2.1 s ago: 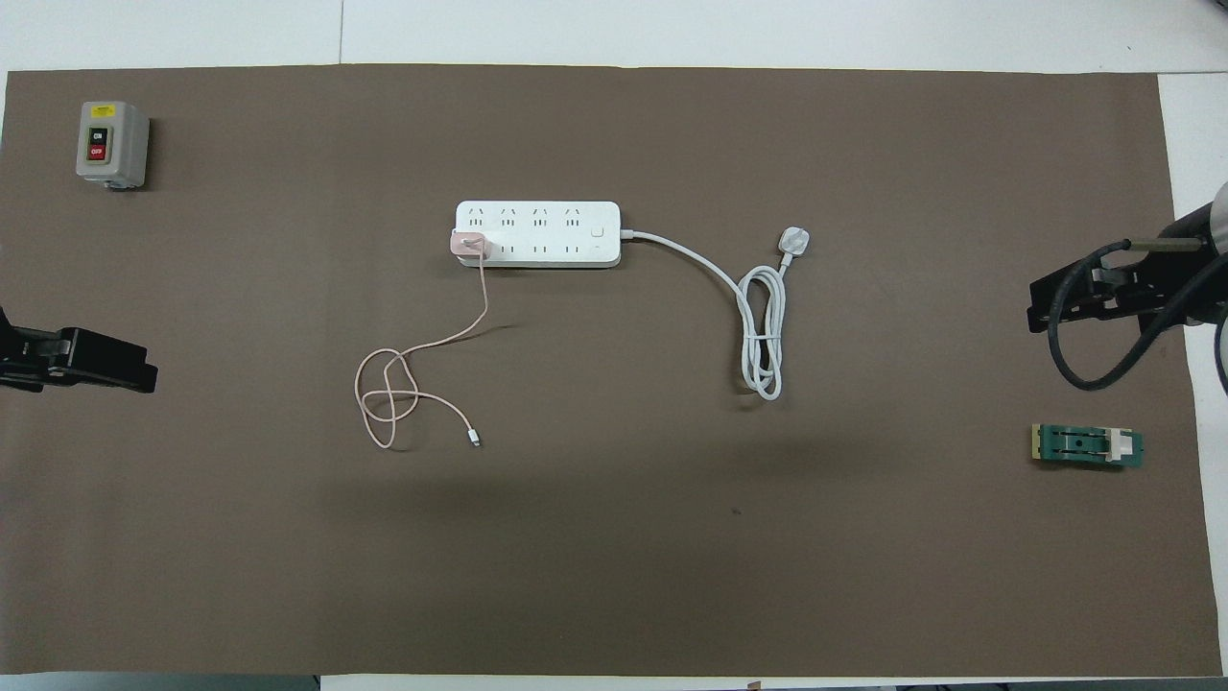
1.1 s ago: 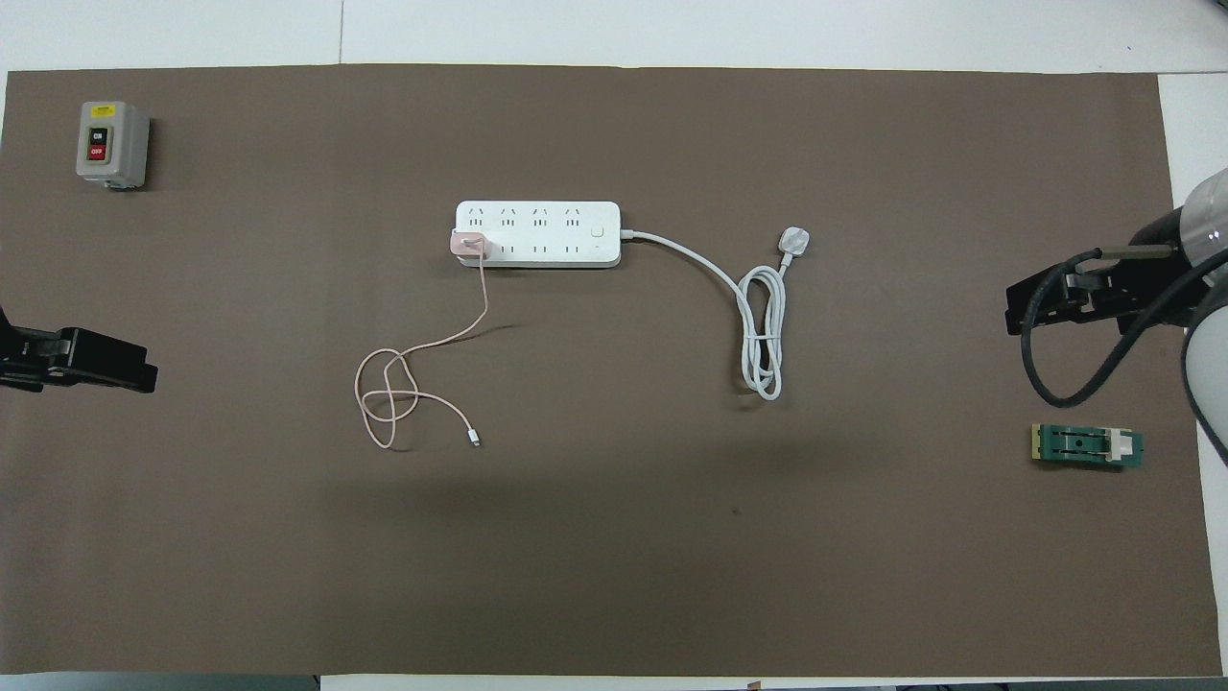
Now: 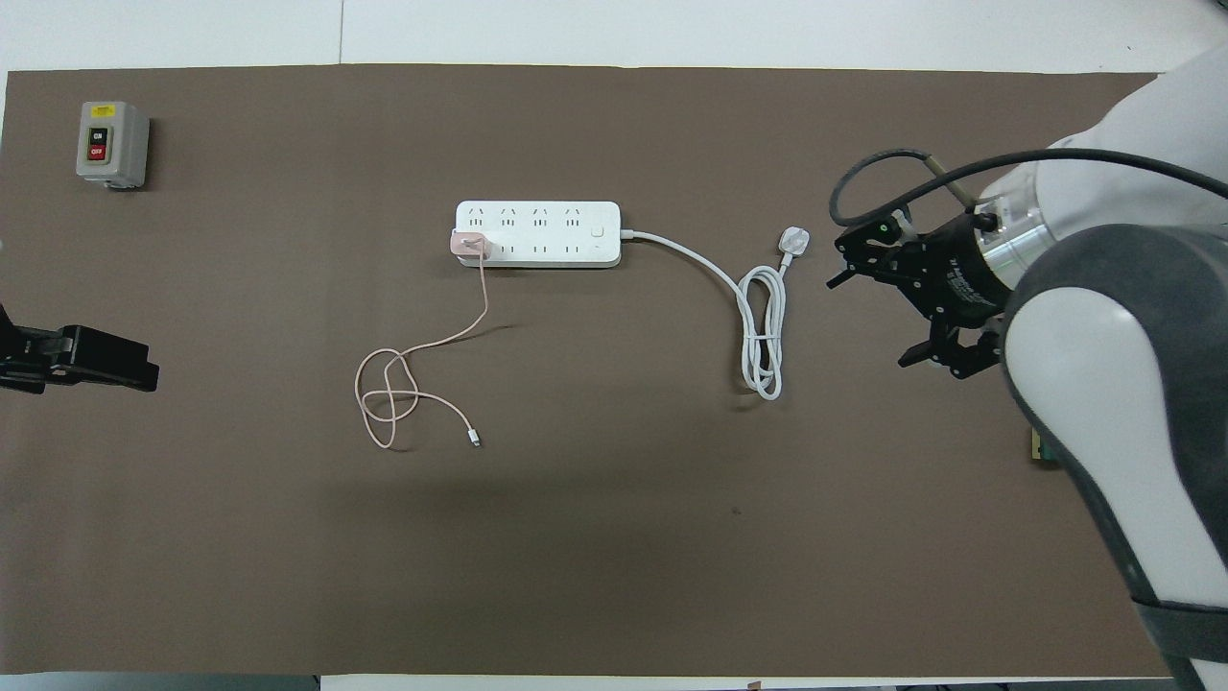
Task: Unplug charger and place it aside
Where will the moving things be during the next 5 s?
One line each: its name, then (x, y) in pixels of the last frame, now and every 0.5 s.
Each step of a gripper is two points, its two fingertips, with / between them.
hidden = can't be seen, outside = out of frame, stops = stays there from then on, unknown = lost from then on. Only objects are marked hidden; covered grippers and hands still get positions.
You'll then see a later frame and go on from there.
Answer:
robot's left gripper: (144, 378)/(38, 381) (155, 342)/(52, 392) (264, 275)/(201, 354) (364, 193)/(343, 269) (433, 192)/(427, 263) (455, 194)/(453, 265) (455, 207)/(452, 276) (469, 227)/(463, 294) (471, 230)/(465, 296) (470, 229)/(464, 295) (470, 219)/(465, 283)
robot's right gripper: (898, 354)/(833, 282) (773, 340)/(736, 260) (704, 325)/(686, 248) (655, 325)/(644, 254) (642, 319)/(636, 251) (641, 307)/(630, 241) (638, 293)/(623, 229) (627, 276)/(612, 210) (613, 277)/(605, 212) (607, 265)/(602, 200) (607, 261)/(601, 196)

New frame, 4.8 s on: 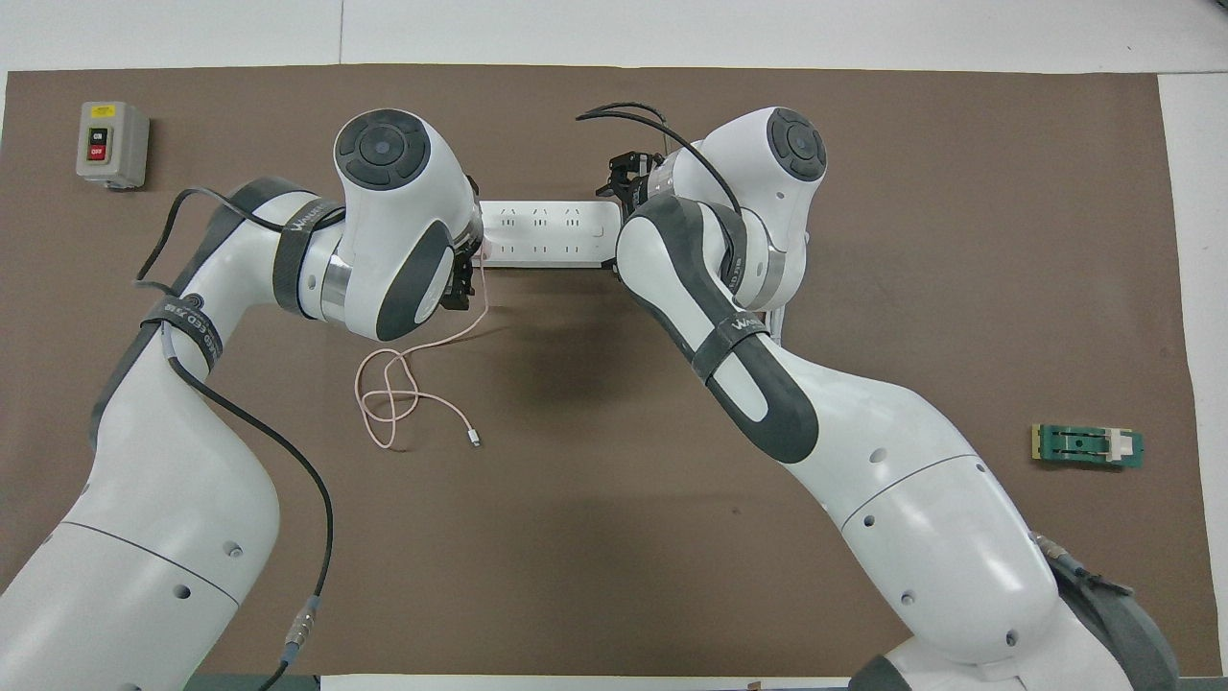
pink charger with cable: (468, 244) (468, 244) (468, 244) (468, 244) (468, 244) (468, 244) (434, 233) (413, 223) (351, 260) (301, 301) (284, 350)
robot's left gripper: (470, 222)/(465, 287) (469, 221)/(464, 277) (464, 232)/(462, 254) (464, 232)/(462, 254) (464, 232)/(462, 254) (464, 232)/(461, 254) (430, 221)/(425, 245) (407, 209)/(397, 232) (364, 235)/(344, 253) (302, 285)/(277, 296) (296, 333)/(273, 340)
robot's right gripper: (607, 261)/(602, 196) (606, 261)/(601, 197) (606, 261)/(601, 198) (606, 261)/(601, 202) (606, 261)/(601, 202) (606, 261)/(601, 202) (606, 261)/(601, 202) (616, 254)/(612, 189) (633, 238)/(620, 167) (744, 254)/(700, 190) (935, 263)/(852, 223)

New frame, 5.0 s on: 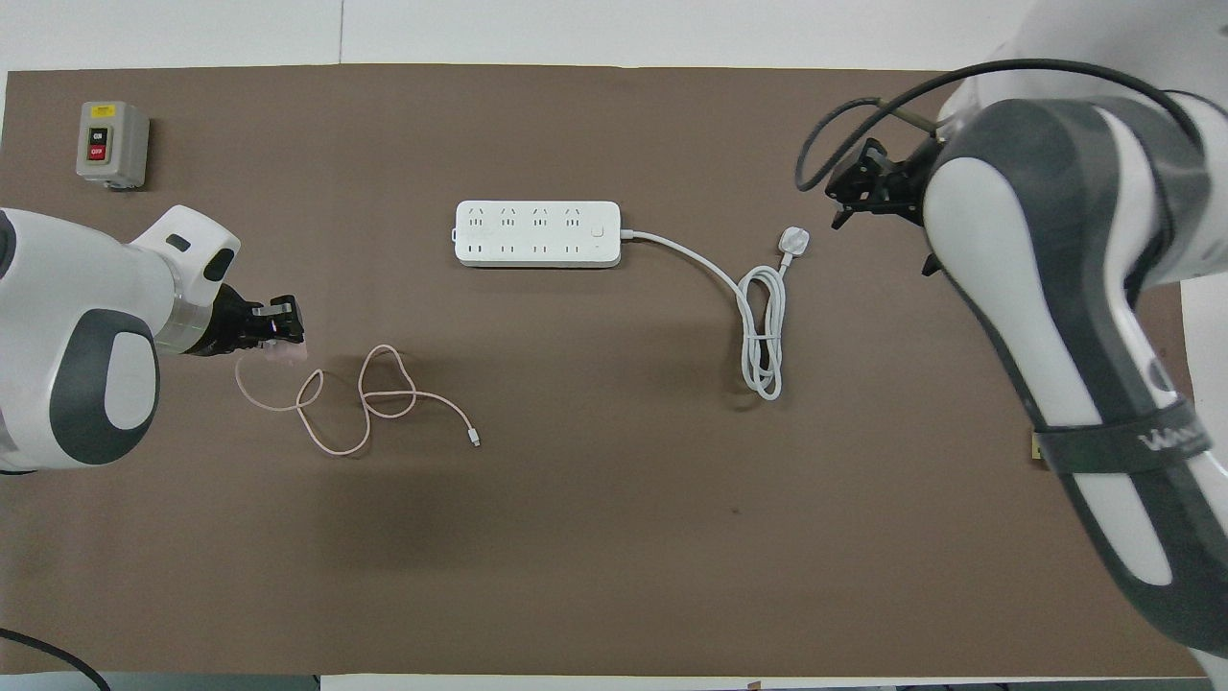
pink charger with cable: (284, 347) (288, 386) (289, 419) (277, 429) (265, 434) stops
robot's left gripper: (294, 331)/(271, 338) (311, 379)/(289, 384) (302, 402)/(280, 405) (294, 400)/(235, 409) (222, 370)/(150, 382) (152, 360)/(63, 375) (79, 355)/outside (73, 346)/outside (134, 325)/(30, 337) (137, 333)/(35, 332) (137, 338)/(35, 333)
robot's right gripper: (923, 264)/(842, 222) (1056, 285)/(953, 263) (1101, 324)/(993, 315) (1125, 307)/(1018, 296) (1141, 305)/(1035, 291) (1140, 300)/(1035, 286) (1152, 298)/(1047, 287) (1164, 298)/(1060, 286) (1169, 282)/(1066, 278) (1184, 283)/(1082, 277) (1191, 284)/(1088, 277)

